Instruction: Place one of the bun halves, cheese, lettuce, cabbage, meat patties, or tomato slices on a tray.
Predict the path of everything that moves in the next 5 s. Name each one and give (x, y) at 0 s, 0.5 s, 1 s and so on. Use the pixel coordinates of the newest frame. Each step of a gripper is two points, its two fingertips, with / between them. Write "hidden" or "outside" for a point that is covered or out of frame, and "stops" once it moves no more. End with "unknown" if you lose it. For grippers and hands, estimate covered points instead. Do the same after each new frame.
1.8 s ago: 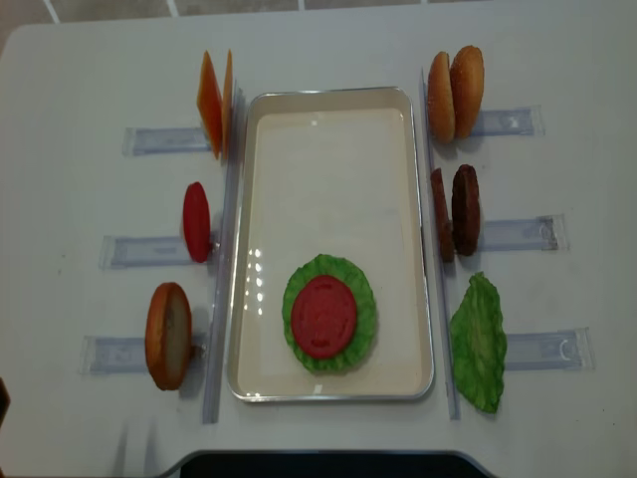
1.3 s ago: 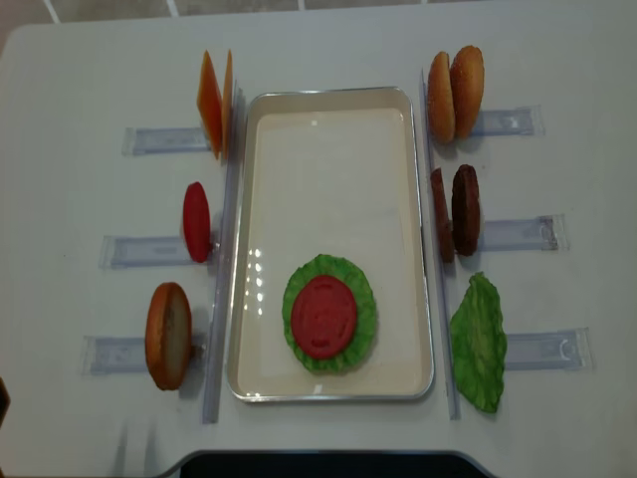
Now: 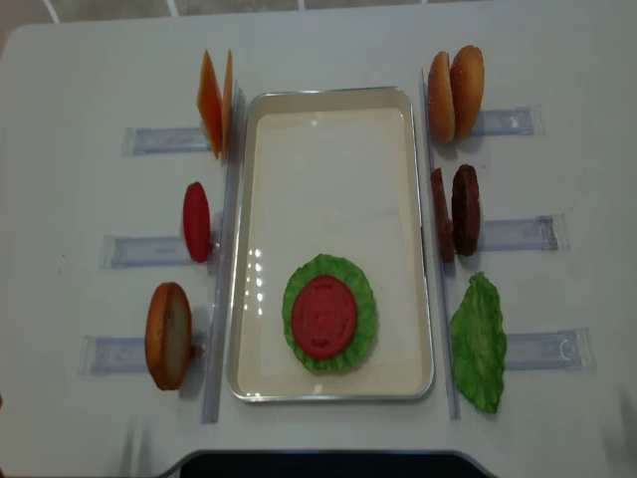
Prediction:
black robot gripper: outside outside outside (586, 194)/(625, 203) (537, 180)/(596, 189) (468, 183)/(533, 187) (419, 204)/(482, 202) (399, 218)/(463, 213) (398, 220)/(459, 214) (405, 225)/(461, 218) (415, 228)/(459, 221)

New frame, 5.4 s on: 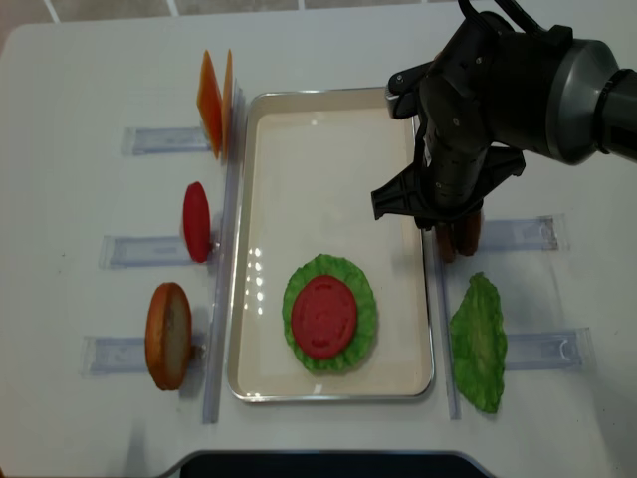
brown meat patty: (442, 215) (443, 213) (439, 202) (426, 203) (379, 233) (333, 259) (311, 273) (306, 279) (311, 289) (316, 303) (319, 306)
black robot gripper: (427, 228)/(454, 223) (435, 219)/(449, 216) (435, 187)/(447, 186) (423, 180)/(432, 182) (379, 207)/(385, 211) (336, 234)/(341, 240) (316, 250)/(320, 256) (310, 255)/(314, 261) (315, 264)/(319, 270) (318, 278)/(322, 284) (322, 280)/(321, 286)

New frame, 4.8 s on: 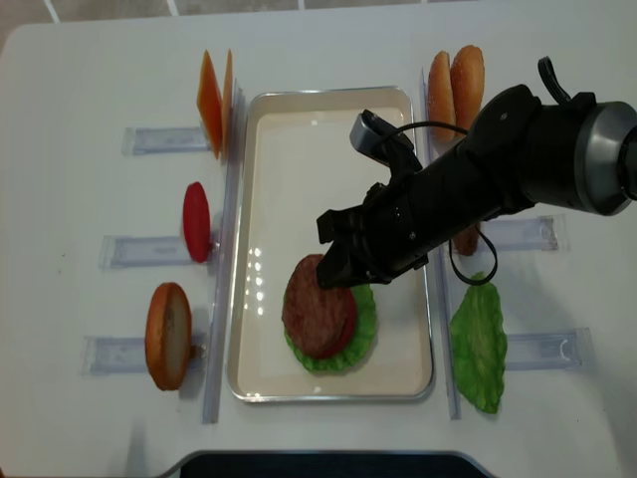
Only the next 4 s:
black robot gripper: (320, 279)/(322, 285) (331, 277)/(323, 283) (370, 259)/(349, 260) (410, 250)/(384, 244) outside outside outside outside outside

